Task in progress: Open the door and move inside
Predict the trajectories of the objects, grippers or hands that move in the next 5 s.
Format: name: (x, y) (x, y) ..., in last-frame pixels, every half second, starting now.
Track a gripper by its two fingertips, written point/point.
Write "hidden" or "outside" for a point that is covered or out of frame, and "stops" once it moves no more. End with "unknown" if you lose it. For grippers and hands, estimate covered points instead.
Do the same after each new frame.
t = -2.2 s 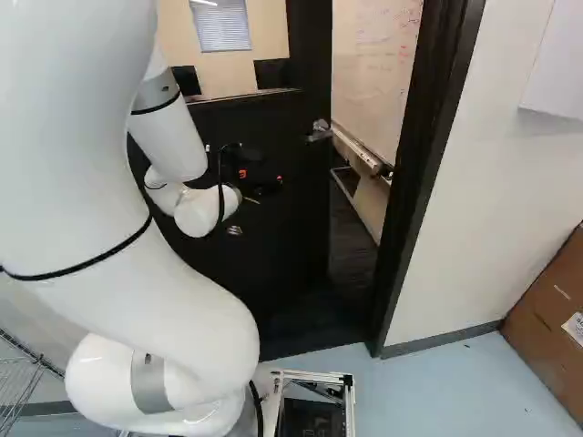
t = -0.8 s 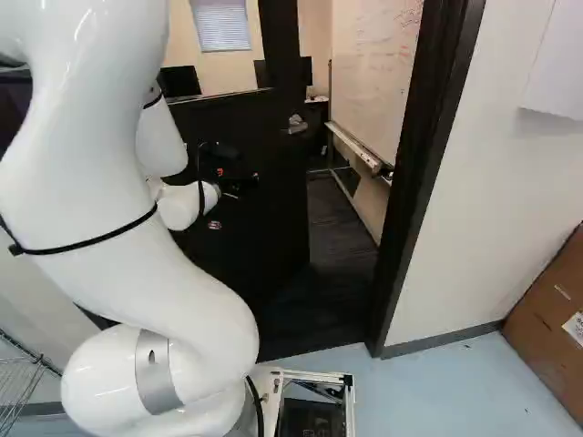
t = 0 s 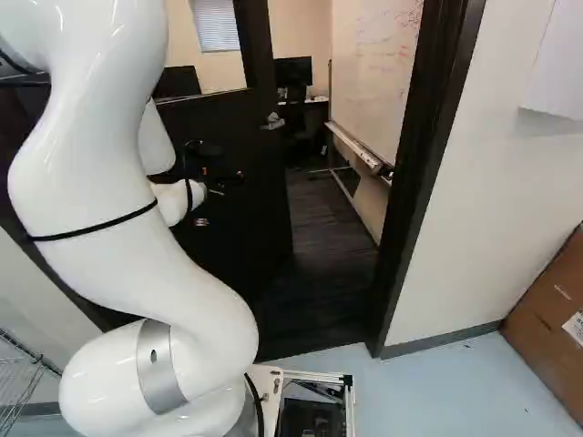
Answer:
dark door with window and lever handle: (185, 179) (178, 177) (170, 175) (161, 173) (151, 170) (145, 168) stops
black robot gripper: (205, 168)/(240, 173) (196, 165)/(230, 169) (187, 162)/(221, 165) (178, 160)/(212, 164) (169, 159)/(203, 164) (169, 159)/(203, 163) (169, 159)/(203, 163) (173, 159)/(207, 163) (181, 160)/(216, 163) (190, 160)/(226, 164) (201, 161)/(238, 165)

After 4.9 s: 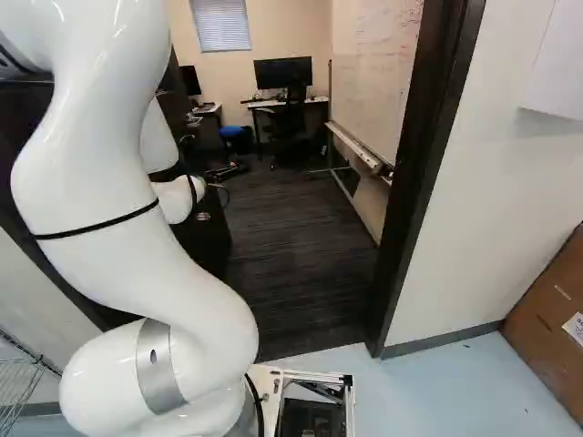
dark door with window and lever handle: (146, 168) (146, 168) (146, 168) (146, 168) (146, 168) (143, 171) (138, 174) (132, 180) (124, 189) (115, 198) (112, 207)
black robot gripper: (198, 160)/(234, 164) (217, 166)/(255, 171) (231, 178)/(274, 184) (239, 188)/(284, 196) (243, 194)/(289, 202) stops

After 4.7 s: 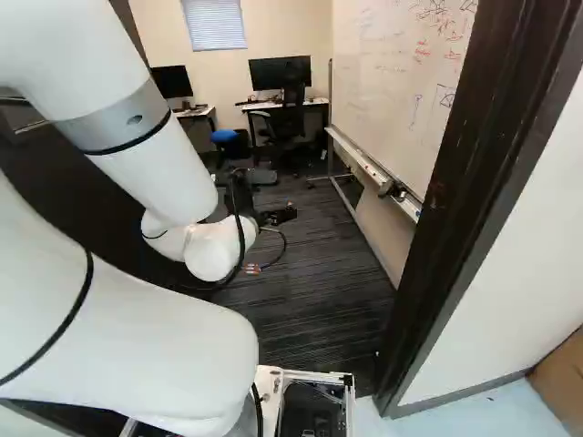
dark door with window and lever handle: (112, 202) (112, 210) (111, 219) (111, 227) (99, 239) (87, 250) (73, 266) (55, 287) (32, 314) (14, 355) (16, 385)

